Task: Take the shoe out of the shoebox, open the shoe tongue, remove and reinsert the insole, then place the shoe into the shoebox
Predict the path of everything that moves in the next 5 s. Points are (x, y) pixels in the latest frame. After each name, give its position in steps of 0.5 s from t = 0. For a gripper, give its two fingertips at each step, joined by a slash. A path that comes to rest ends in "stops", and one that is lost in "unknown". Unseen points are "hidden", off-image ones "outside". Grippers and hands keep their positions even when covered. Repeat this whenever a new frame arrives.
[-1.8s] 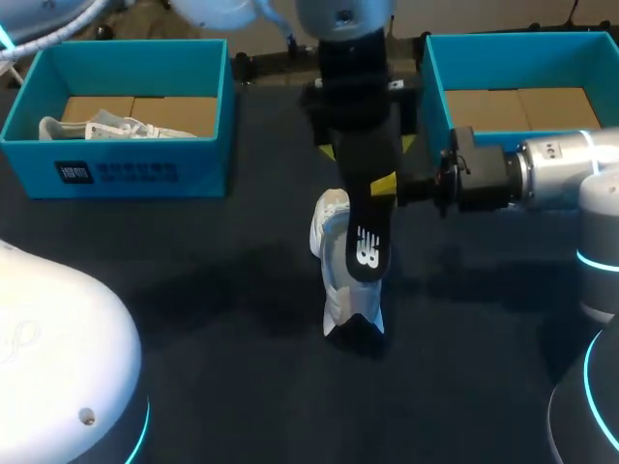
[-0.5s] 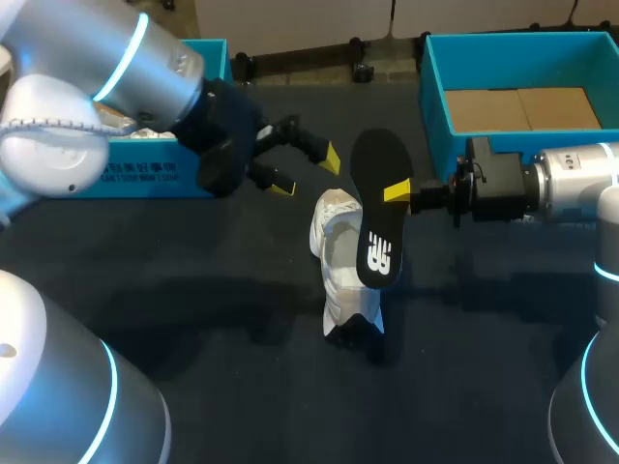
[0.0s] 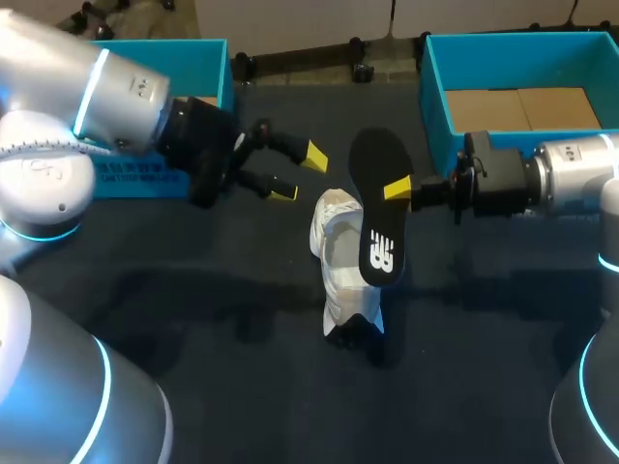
black insole with blue underside: (381, 205) (375, 203) (369, 202) (364, 200) (362, 200) (360, 199) (357, 205) (356, 208) (358, 211) (356, 207) (352, 196)
robot's left gripper: (324, 167)/(296, 193) (333, 155)/(314, 189) (349, 152)/(339, 188) (367, 157)/(362, 177) (371, 169)/(370, 178) (370, 174)/(369, 178) (370, 181)/(369, 185) (367, 185)/(366, 189) (369, 187)/(368, 191) (369, 187)/(368, 191) (367, 181)/(367, 185)
robot's right gripper: (385, 196)/(385, 198) (382, 193)/(382, 195) (374, 190)/(374, 191) (367, 191)/(367, 193) (365, 189)/(365, 191) (364, 189)/(364, 194) (388, 178)/(395, 198) (398, 179)/(414, 183) (400, 177)/(418, 177) (401, 177)/(418, 177) (420, 196)/(435, 175)

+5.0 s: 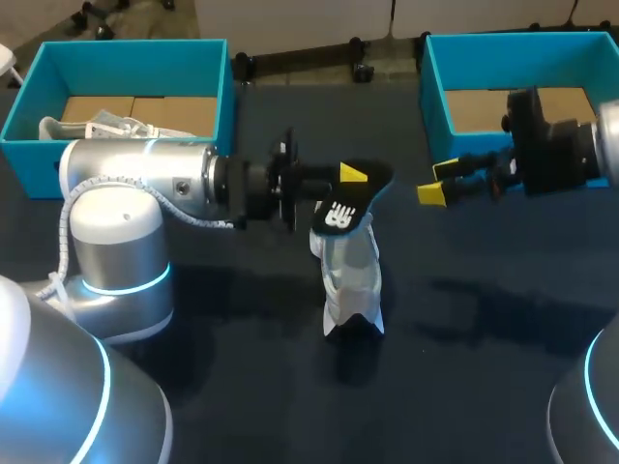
black insole with blue underside: (352, 196) (338, 203) (335, 220) (334, 222) (335, 223) (335, 224) (332, 231) (328, 243) (325, 254) (330, 254) (343, 252)
robot's left gripper: (367, 181)/(367, 185) (352, 191)/(352, 195) (351, 214)/(350, 218) (346, 221)/(346, 225) (347, 223)/(347, 227) (347, 223)/(347, 227) (344, 233)/(344, 237) (336, 247)/(336, 251) (334, 260)/(334, 264) (340, 257)/(341, 261) (353, 256)/(354, 260)
robot's right gripper: (420, 196)/(435, 175) (426, 224)/(442, 193) (424, 216)/(439, 185) (421, 246)/(430, 200) (419, 249)/(429, 203) (427, 252)/(430, 198) (413, 260)/(413, 206) (404, 271)/(401, 220) (399, 273)/(392, 224) (400, 274)/(392, 226) (406, 274)/(398, 226)

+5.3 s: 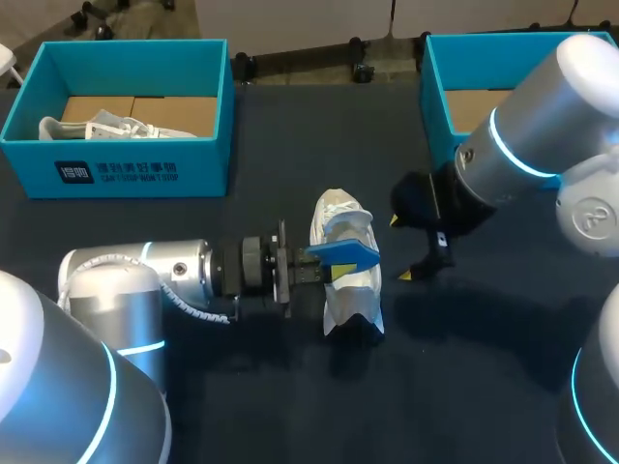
black insole with blue underside: (346, 255) (352, 260) (354, 265) (353, 268) (352, 271) (351, 272) (349, 272) (348, 263) (348, 263) (348, 263) (347, 258)
robot's left gripper: (355, 260)/(356, 264) (360, 263)/(360, 267) (361, 265)/(362, 268) (359, 264)/(359, 267) (362, 261)/(362, 268) (362, 257)/(362, 272) (357, 274)/(357, 278) (357, 270)/(356, 274) (361, 254)/(361, 278) (354, 265)/(353, 279) (350, 273)/(350, 276)
robot's right gripper: (405, 277)/(397, 229) (404, 279)/(397, 231) (407, 283)/(399, 235) (410, 284)/(403, 237) (410, 285)/(403, 238) (409, 286)/(403, 239) (410, 289)/(403, 242) (410, 284)/(402, 237) stops

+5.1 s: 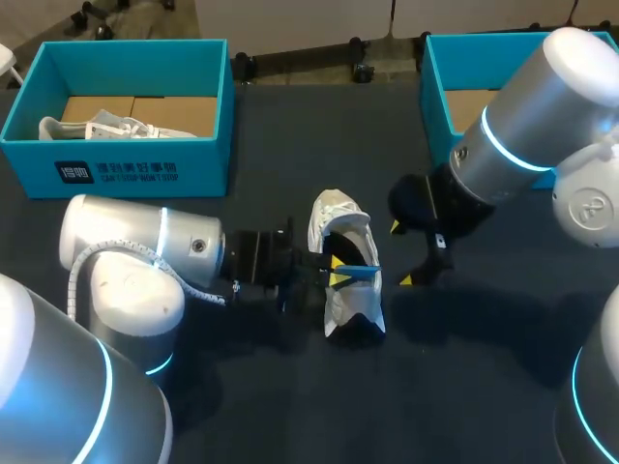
robot's left gripper: (349, 273)/(349, 276) (350, 266)/(350, 269) (350, 262)/(350, 269) (353, 261)/(352, 276) (350, 265)/(350, 268) (355, 254)/(354, 275) (349, 272)/(348, 275) (348, 266)/(348, 268) (358, 252)/(356, 276) (349, 278)/(349, 280) (358, 265)/(357, 276)

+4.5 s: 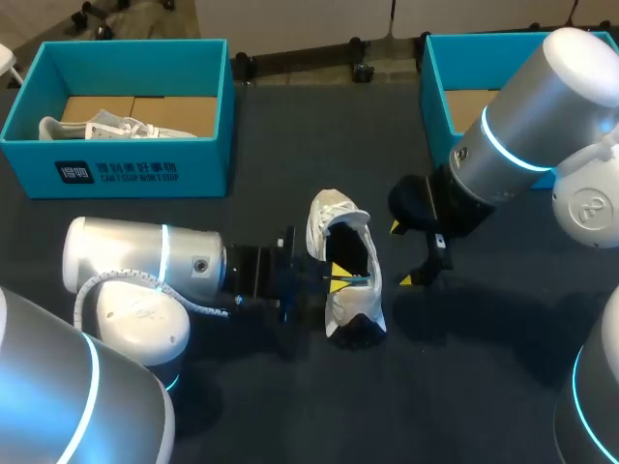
robot's left gripper: (349, 278)/(349, 280) (358, 265)/(357, 276) (348, 235)/(344, 283) (343, 238)/(339, 263) (339, 243)/(339, 244) (328, 234)/(327, 235) (322, 223)/(321, 223) (323, 220)/(322, 221) (323, 222)/(322, 222) (322, 230)/(321, 230) (328, 234)/(327, 234)
robot's right gripper: (406, 283)/(398, 237) (406, 283)/(398, 237) (406, 283)/(398, 237) (406, 283)/(398, 237) (406, 283)/(398, 237) (406, 283)/(398, 237) (410, 280)/(403, 233) (436, 245)/(431, 200) (471, 213)/(462, 168) (478, 209)/(468, 164) (478, 209)/(468, 164)

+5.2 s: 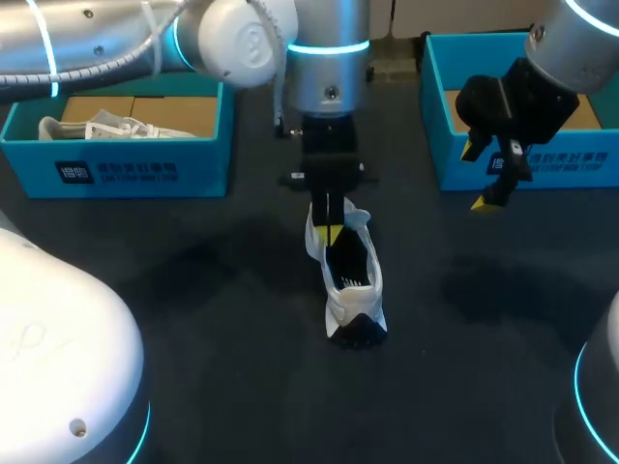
robot's left gripper: (328, 241)/(327, 241) (338, 261)/(337, 261) (341, 274)/(340, 274) (345, 283)/(344, 283) (354, 283)/(353, 283) (355, 297)/(354, 297) (353, 273)/(353, 273) (347, 249)/(343, 251) (365, 245)/(326, 257) (371, 239)/(323, 253) (364, 219)/(316, 234)

